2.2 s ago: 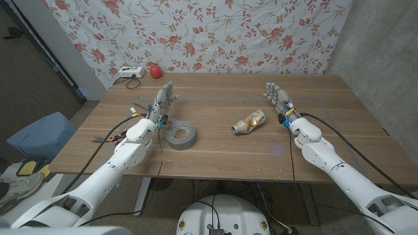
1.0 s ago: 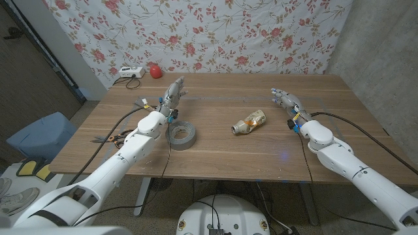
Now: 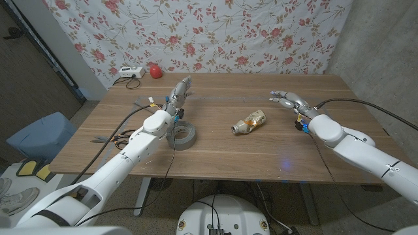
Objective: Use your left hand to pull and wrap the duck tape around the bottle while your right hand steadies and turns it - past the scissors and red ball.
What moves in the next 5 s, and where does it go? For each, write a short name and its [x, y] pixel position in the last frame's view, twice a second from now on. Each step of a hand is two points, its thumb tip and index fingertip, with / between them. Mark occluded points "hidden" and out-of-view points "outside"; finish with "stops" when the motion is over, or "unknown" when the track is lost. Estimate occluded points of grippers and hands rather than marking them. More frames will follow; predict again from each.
right robot hand: [270, 99]/[271, 92] [268, 105]/[269, 95] [268, 110]/[266, 99] [266, 113]/[263, 99] [263, 116]/[258, 100] [259, 120]/[253, 103] [256, 123]/[249, 108] [256, 126]/[248, 113] [257, 127]/[251, 115] [257, 126]/[253, 112] [255, 123]/[253, 110]

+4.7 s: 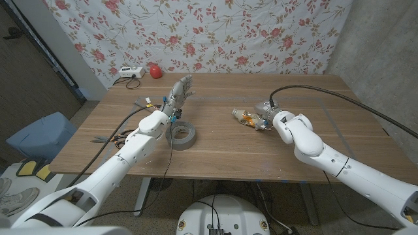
plastic bottle with orange label: [250, 119] [248, 114] [247, 109] [246, 105] [246, 101] [246, 98] [245, 97] stops
left robot hand: [194, 93]/[191, 75] [195, 89]/[193, 77] [197, 85]/[194, 79] [199, 90]/[195, 85] [202, 101]/[196, 93] [199, 111]/[191, 103] [196, 119]/[187, 111] [198, 125]/[184, 116] [196, 128]/[179, 118] [189, 129]/[173, 118] [185, 129]/[167, 119]
right robot hand: [257, 125]/[254, 112] [254, 122]/[252, 108] [252, 119]/[251, 105] [251, 116]/[250, 101] [250, 113]/[250, 98] [250, 111]/[251, 96] [249, 109]/[250, 94] stops

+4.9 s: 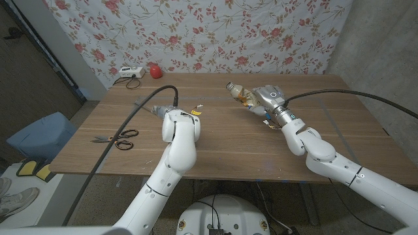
gray duct tape roll: hidden hidden hidden hidden [188, 133] [189, 131] [194, 128] [199, 125] [208, 110] [205, 87] [196, 77]
left robot hand: [185, 129]/[167, 119] [186, 129]/[170, 120] [187, 129]/[173, 121] [188, 128]/[176, 120] [189, 128]/[178, 118] [191, 127]/[181, 118] [199, 127]/[190, 118] [207, 127]/[198, 119] [216, 114]/[211, 104] [215, 87]/[204, 83] [201, 72]/[191, 74]

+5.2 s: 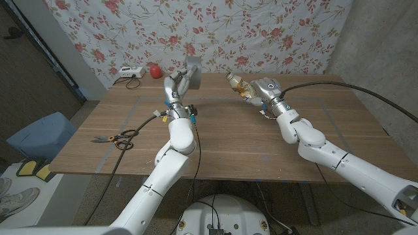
plastic bottle with orange label: [242, 87] [240, 87] [240, 87] [237, 88] [235, 88] [232, 89] [230, 89] [228, 88] stops
gray duct tape roll: [193, 72] [193, 55] [202, 41] [215, 35] [227, 28] [239, 22] [248, 18] [255, 16] [257, 16] [254, 18] [250, 22]
left robot hand: [195, 67]/[186, 70] [197, 48]/[187, 52] [210, 33]/[197, 35] [223, 26]/[210, 28] [236, 20]/[223, 20] [249, 14]/[235, 13] [259, 8]/[244, 9] [268, 5]/[251, 6] [272, 5]/[254, 5] [270, 6]/[253, 6] [266, 11]/[249, 9]
right robot hand: [246, 100]/[248, 84] [244, 100]/[247, 84] [244, 101]/[246, 84] [241, 101]/[243, 84] [239, 101]/[240, 84] [237, 101]/[238, 83] [235, 100]/[235, 83] [233, 98]/[234, 82] stops

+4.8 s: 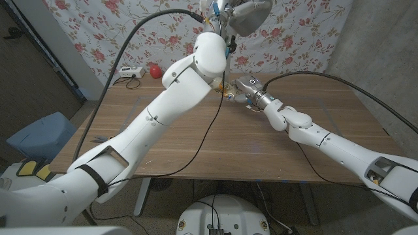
plastic bottle with orange label: [227, 89] [226, 87] [228, 84] [233, 77] [240, 70] [249, 66] [258, 62] [263, 62] [263, 61] [263, 59] [263, 57]
gray duct tape roll: [251, 18] [247, 27] [248, 41] [250, 49] [250, 55] [244, 55] [238, 55] [237, 55] [234, 54] [230, 53] [226, 51]
left robot hand: [268, 5]/[251, 6] [263, 20]/[246, 14] [263, 35]/[246, 29] [262, 46]/[247, 39] [260, 53]/[247, 44] [253, 53]/[242, 45] [246, 53]/[236, 46] [241, 56]/[237, 48] [237, 56]/[233, 48] [232, 56]/[228, 47] [228, 55]/[223, 46]
right robot hand: [231, 99]/[232, 82] [231, 97]/[231, 81] [233, 93]/[233, 77] [235, 87]/[240, 72] [238, 82]/[247, 67] [245, 77]/[255, 67] [251, 73]/[264, 66] [257, 71]/[270, 67] [260, 70]/[271, 64] [261, 69]/[271, 61] [262, 67]/[271, 57]

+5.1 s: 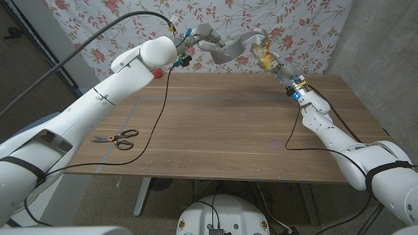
plastic bottle with orange label: [264, 55] [256, 51] [217, 58] [242, 80] [232, 80] [221, 74] [230, 72] [230, 71] [237, 71] [235, 71] [235, 68]
gray duct tape roll: [227, 50] [223, 58] [221, 58] [222, 56] [231, 49] [239, 42] [245, 38] [248, 34] [250, 32] [252, 31] [254, 31]
left robot hand: [229, 54]/[225, 45] [229, 59]/[224, 50] [228, 59]/[223, 51] [229, 56]/[225, 48] [239, 49]/[233, 40] [246, 43]/[240, 34] [252, 38]/[246, 29] [255, 34]/[249, 26] [257, 32]/[251, 23] [260, 31]/[252, 22] [261, 30]/[254, 21]
right robot hand: [265, 65]/[274, 54] [261, 60]/[269, 48] [252, 57]/[263, 46] [250, 62]/[260, 51] [261, 60]/[253, 60] [259, 63]/[246, 69] [250, 68]/[241, 77] [243, 71]/[236, 78] [237, 73]/[231, 79] [232, 74]/[228, 78] [235, 71]/[231, 74]

